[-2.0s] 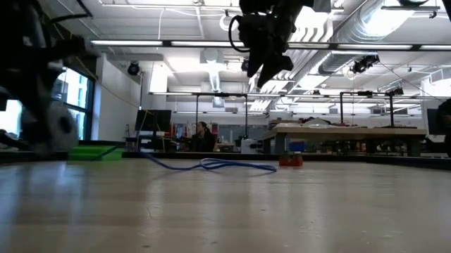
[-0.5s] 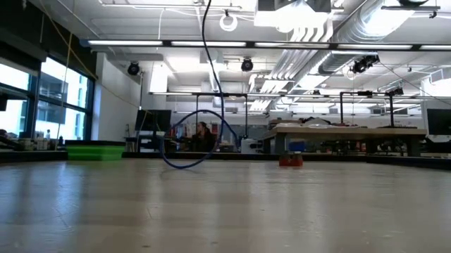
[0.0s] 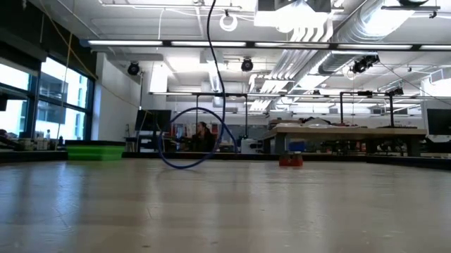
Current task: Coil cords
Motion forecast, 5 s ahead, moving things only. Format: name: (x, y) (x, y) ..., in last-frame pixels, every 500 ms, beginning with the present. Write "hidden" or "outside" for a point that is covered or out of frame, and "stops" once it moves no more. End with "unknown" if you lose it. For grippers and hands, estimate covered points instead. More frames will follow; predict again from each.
blue cable: (202, 118) (192, 119) (188, 119) (197, 127) (199, 129) (210, 118) (148, 79) (190, 75) (176, 78) (148, 82) (174, 76)

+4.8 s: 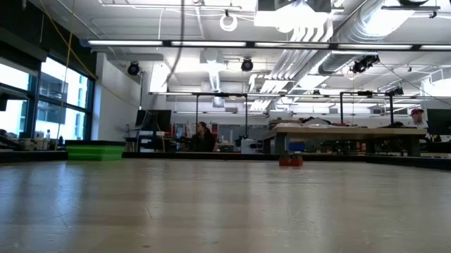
blue cable: (168, 77) (184, 74) (151, 81) (187, 75) (197, 74) (195, 74) (191, 74) (176, 74) (171, 74) (176, 77) (165, 78)

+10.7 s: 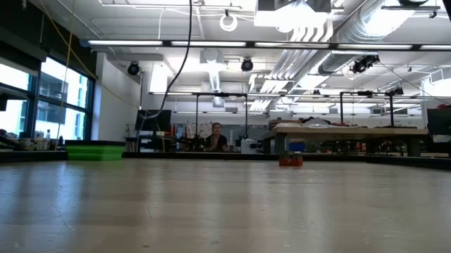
blue cable: (178, 72) (193, 69) (195, 74) (195, 76) (198, 75) (195, 74) (185, 71) (186, 71) (193, 73) (202, 75) (210, 72)

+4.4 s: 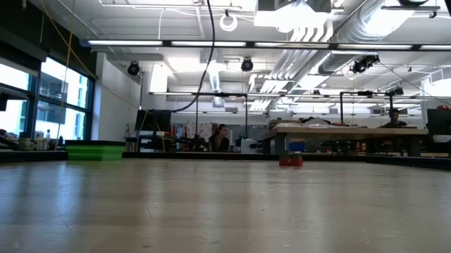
blue cable: (201, 76) (208, 73) (216, 70) (216, 68) (187, 70) (220, 62) (207, 63) (205, 63) (222, 61) (209, 62) (212, 61)

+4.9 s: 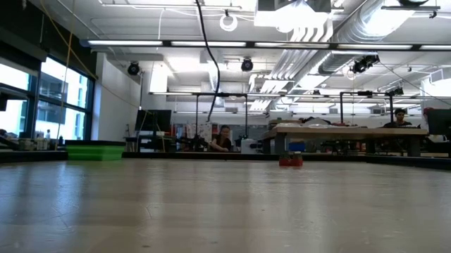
blue cable: (213, 61) (210, 62) (223, 62) (211, 58) (208, 60) (206, 60) (206, 60) (213, 60) (204, 58) (199, 52) (198, 47)

